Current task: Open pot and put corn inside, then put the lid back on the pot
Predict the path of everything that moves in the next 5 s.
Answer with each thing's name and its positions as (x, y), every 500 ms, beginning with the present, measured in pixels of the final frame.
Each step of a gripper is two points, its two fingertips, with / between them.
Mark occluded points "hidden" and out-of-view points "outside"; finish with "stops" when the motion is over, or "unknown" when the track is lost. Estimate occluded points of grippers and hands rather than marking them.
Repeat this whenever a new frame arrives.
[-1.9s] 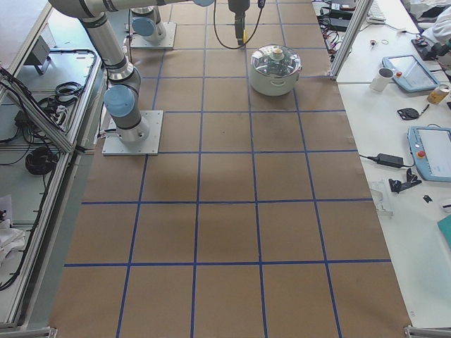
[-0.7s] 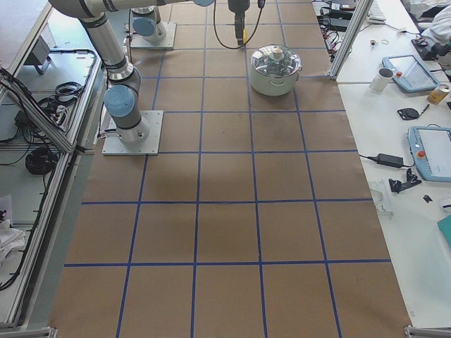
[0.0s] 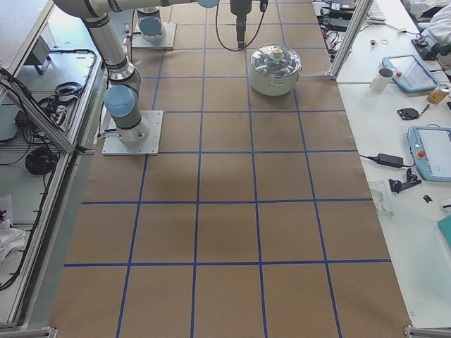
glass pot lid: (276, 60) (276, 60) (276, 60) (276, 60) (276, 60) (276, 60) (276, 60) (276, 60) (269, 56) (259, 52) (249, 47)
robot's left gripper: outside outside/(254, 1) (240, 3)/(255, 5) (238, 10)/(253, 13) (237, 14)/(251, 17) (236, 18)/(250, 21) (233, 23)/(247, 26) (232, 26)/(246, 29) (234, 29)/(247, 32) (234, 31)/(248, 33) (234, 35)/(248, 37)
robot's right gripper: (243, 36)/(242, 49) (267, 37)/(268, 49) (277, 39)/(277, 51) (277, 46)/(277, 57) (278, 49)/(278, 60) (279, 50)/(279, 61) (279, 53)/(279, 61) (279, 54)/(279, 60) (280, 46)/(281, 52) (271, 37)/(271, 43) (252, 36)/(253, 42)

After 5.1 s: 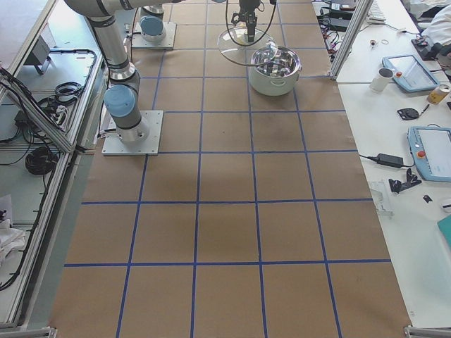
yellow corn cob: (242, 34) hidden hidden hidden (276, 8) (278, 19) (280, 35) (279, 50) (278, 55) stops
robot's left gripper: (234, 35)/(248, 37) (234, 36)/(247, 38) (238, 38)/(244, 38) (243, 30)/(248, 31) (265, 14)/(270, 13) (276, 22)/(282, 21) (278, 38)/(284, 38) (276, 53)/(282, 52) (275, 59)/(281, 58) stops

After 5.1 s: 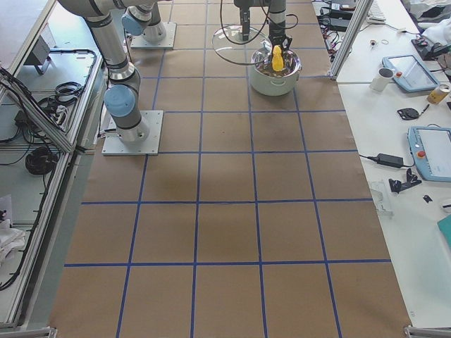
glass pot lid: (242, 45) (242, 45) (243, 44) (245, 44) (247, 43) (255, 44) (266, 46) (272, 50) (274, 54) (275, 56) (276, 58)
yellow corn cob: (277, 58) (277, 66) stops
robot's left gripper: (274, 61)/(281, 60) (273, 60)/(283, 58) (271, 55)/(287, 52) (272, 39)/(290, 35) (275, 11)/(292, 6) outside outside outside outside outside outside
robot's right gripper: (245, 34)/(246, 41) (245, 34)/(246, 41) (245, 34)/(246, 41) (246, 34)/(246, 41) (248, 33)/(249, 40) (261, 33)/(262, 40) (271, 39)/(273, 45) (272, 43)/(274, 49) (276, 47)/(277, 53) (278, 50)/(279, 56) (278, 51)/(279, 57)

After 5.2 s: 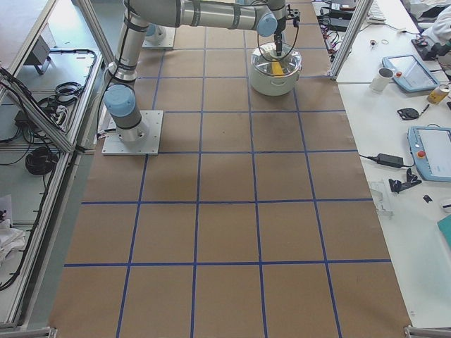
robot's right gripper: (279, 52)/(279, 58) (279, 53)/(280, 59) (279, 53)/(280, 59) (279, 53)/(280, 59) (278, 54)/(279, 60) (278, 55)/(279, 61) (279, 53)/(280, 63) (278, 45)/(279, 57) (259, 40)/(259, 52) (250, 39)/(248, 51) (250, 33)/(248, 47)

